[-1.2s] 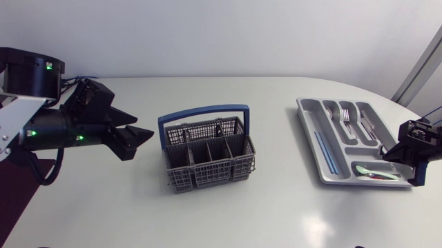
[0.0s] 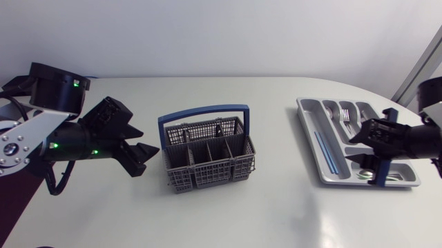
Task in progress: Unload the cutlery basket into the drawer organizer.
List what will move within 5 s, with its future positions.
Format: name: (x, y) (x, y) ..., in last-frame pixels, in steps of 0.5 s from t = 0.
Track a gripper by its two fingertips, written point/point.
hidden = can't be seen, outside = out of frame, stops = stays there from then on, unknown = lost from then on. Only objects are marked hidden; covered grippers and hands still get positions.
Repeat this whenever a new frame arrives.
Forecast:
gray cutlery basket with blue handle: (207, 151) (207, 151) (206, 146) (206, 138) stops
robot's left gripper: (143, 134)/(160, 151) (146, 152)/(159, 168) (156, 156)/(167, 169) (158, 140)/(169, 152) (160, 140)/(171, 153) (148, 134)/(161, 147) (109, 108)/(134, 127) (70, 105)/(104, 121) (50, 105)/(91, 115) (51, 123)/(91, 131) (54, 145)/(93, 149)
robot's right gripper: (344, 160)/(348, 144) (275, 158)/(279, 148) (250, 158)/(252, 153) (246, 156)/(248, 151) (248, 152)/(250, 148) (253, 152)/(261, 140) (277, 139)/(298, 116) (319, 124)/(353, 104) (346, 122)/(388, 106) (355, 137)/(401, 130) (349, 151)/(390, 150)

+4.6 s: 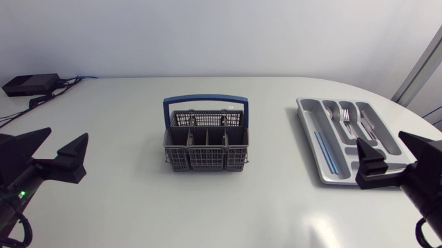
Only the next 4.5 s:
robot's left gripper: (51, 128)/(91, 134) (55, 148)/(94, 151) stops
robot's right gripper: (354, 140)/(399, 135) (347, 154)/(387, 153) stops

